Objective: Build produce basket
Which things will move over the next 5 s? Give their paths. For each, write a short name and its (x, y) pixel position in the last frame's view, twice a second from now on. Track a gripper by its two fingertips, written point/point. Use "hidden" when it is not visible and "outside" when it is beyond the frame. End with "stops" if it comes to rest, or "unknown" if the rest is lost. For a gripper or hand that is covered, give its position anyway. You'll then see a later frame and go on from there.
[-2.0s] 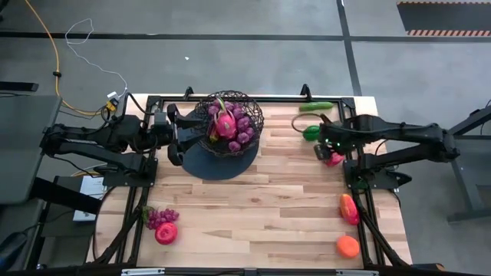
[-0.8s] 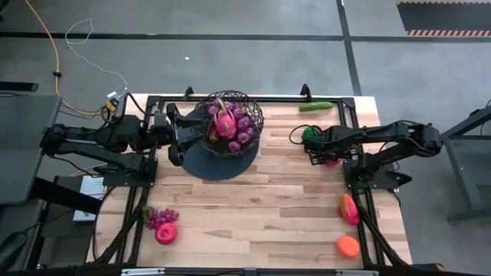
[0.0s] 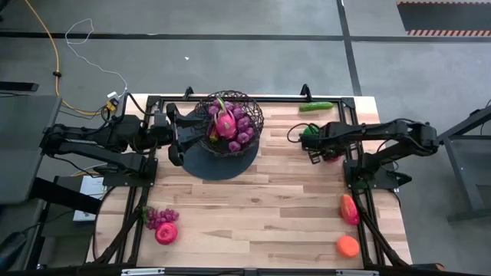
red bell pepper: (331, 153) (292, 135) (270, 131) (242, 124) (210, 117) (204, 120) (203, 123) (204, 124) stops
robot's left gripper: (203, 121)/(205, 134) (203, 121)/(205, 134) (203, 122)/(204, 134) (199, 118)/(197, 129) (197, 115)/(195, 127) (197, 115)/(195, 127) (197, 115)/(195, 127) (197, 115)/(195, 128) (201, 118)/(201, 132) (204, 123)/(205, 134) (204, 125)/(204, 125)
robot's right gripper: (331, 155)/(335, 154) (285, 136)/(288, 133) (267, 136)/(267, 133) (248, 128)/(250, 125) (210, 122)/(213, 118) (205, 125)/(208, 122) (203, 122)/(209, 113) (242, 130)/(245, 118) (273, 130)/(275, 119) (284, 137)/(284, 123) (314, 81)/(326, 82)

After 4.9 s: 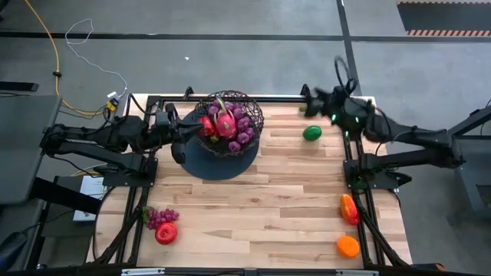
green cucumber: (316, 107) (316, 107) (316, 107) (318, 108) (319, 109) (312, 114) (298, 122) (286, 129) (286, 129) (283, 130) (268, 134)
robot's left gripper: (204, 125)/(204, 125) (204, 127)/(204, 127) (204, 124)/(204, 124) (204, 124)/(204, 124) (203, 123)/(203, 123) (203, 123)/(203, 123) (204, 124)/(204, 125) (204, 124)/(204, 126) (203, 121)/(206, 130) (204, 114)/(209, 131) (225, 122)/(228, 140)
robot's right gripper: (303, 90)/(313, 87) (318, 89)/(327, 96) (315, 101)/(322, 110) (314, 106)/(320, 115) (315, 111)/(320, 116) (316, 91)/(321, 92) (289, 119)/(291, 114) (282, 134)/(283, 128) (282, 134)/(283, 128) (282, 135)/(283, 129) (260, 142)/(260, 135)

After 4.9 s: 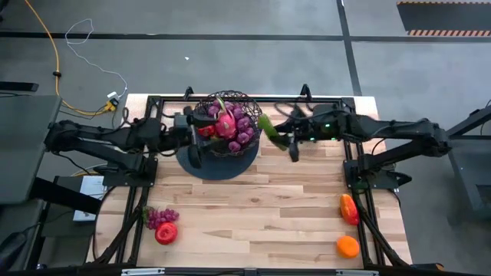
green cucumber: (272, 133) (252, 142) (251, 144) (236, 138) (221, 132) (209, 126) hidden (220, 145) stops
robot's left gripper: (220, 121)/(223, 139) (237, 128)/(238, 147) (249, 136)/(249, 155) (254, 138)/(255, 148) (249, 135)/(250, 140) (208, 112)/(210, 117) (227, 126)/(228, 131) (229, 137)/(229, 143) (226, 138)/(227, 149) (229, 119)/(232, 133) (205, 114)/(208, 127)
robot's right gripper: (268, 138)/(269, 132) (249, 149)/(249, 142) (248, 151)/(248, 144) (249, 152)/(248, 145) (257, 148)/(259, 134) (279, 131)/(285, 116) (279, 131)/(285, 118) (277, 133)/(284, 119) stops

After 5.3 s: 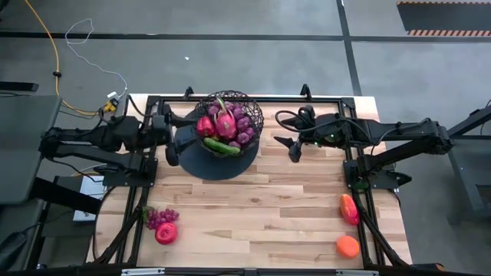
green lime: hidden hidden (312, 133) (312, 133) (312, 133) (309, 132) (310, 130) (298, 120) (281, 114) (270, 122) (260, 130)
robot's left gripper: (197, 122)/(200, 137) (198, 123)/(201, 139) (198, 123)/(201, 139) (198, 123)/(201, 139) (198, 122)/(201, 138) (198, 122)/(201, 138) (198, 122)/(201, 138) (198, 122)/(201, 138) (198, 123)/(200, 137) (198, 121)/(199, 135) (228, 130)/(229, 145)
robot's right gripper: (274, 138)/(280, 123) (276, 130)/(285, 120) (312, 120)/(326, 123) (316, 130)/(329, 134) (311, 127)/(320, 135) (308, 128)/(316, 137) (309, 128)/(317, 135) (304, 117)/(312, 120) (287, 126)/(288, 118) (287, 135)/(287, 125) (263, 139)/(264, 129)

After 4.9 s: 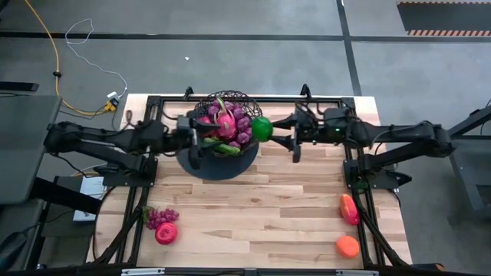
green lime: (262, 129) (256, 133) (253, 136) (246, 131) (226, 118) (211, 110) (218, 120) (224, 131) (229, 139) stops
robot's left gripper: (221, 128)/(223, 142) (245, 132)/(248, 146) (249, 132)/(252, 145) (249, 133)/(251, 143) (214, 109)/(218, 118) (208, 115)/(213, 123) (222, 133)/(225, 141) (223, 134)/(226, 144) (215, 116)/(220, 131) (190, 103)/(194, 119) (186, 109)/(189, 123)
robot's right gripper: (268, 136)/(269, 126) (256, 146)/(256, 135) (257, 146)/(257, 136) (267, 135)/(270, 123) (285, 128)/(290, 114) (286, 126)/(291, 113) (286, 127)/(291, 114) (286, 128)/(291, 115) (286, 129)/(291, 116) (286, 129)/(291, 115) (287, 128)/(293, 122)

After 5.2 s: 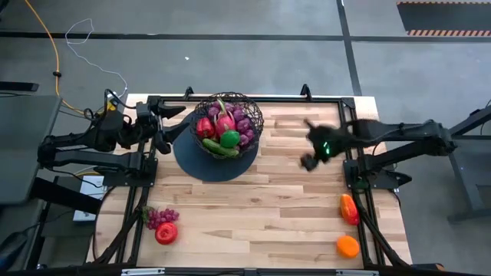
red-yellow mango: (349, 209) (349, 210) (350, 212) (318, 183) (286, 153) (264, 136) (250, 145) (241, 149) (237, 148) (224, 138) (204, 121)
robot's left gripper: (186, 108)/(189, 123) (185, 106)/(189, 120) (185, 106)/(189, 120) (185, 106)/(189, 120) (186, 107)/(189, 121) (198, 113)/(200, 127) (227, 132)/(226, 146) (248, 142)/(247, 157) (248, 144)/(248, 155) (218, 122)/(219, 133) (186, 106)/(188, 117)
robot's right gripper: (300, 166)/(308, 160) (339, 208)/(352, 202) (343, 208)/(357, 204) (339, 207)/(347, 204) (271, 163)/(275, 156) (266, 132)/(268, 122) (245, 145)/(246, 135) (239, 147)/(240, 137) (239, 148)/(240, 137) (259, 141)/(262, 124) (281, 126)/(285, 110)

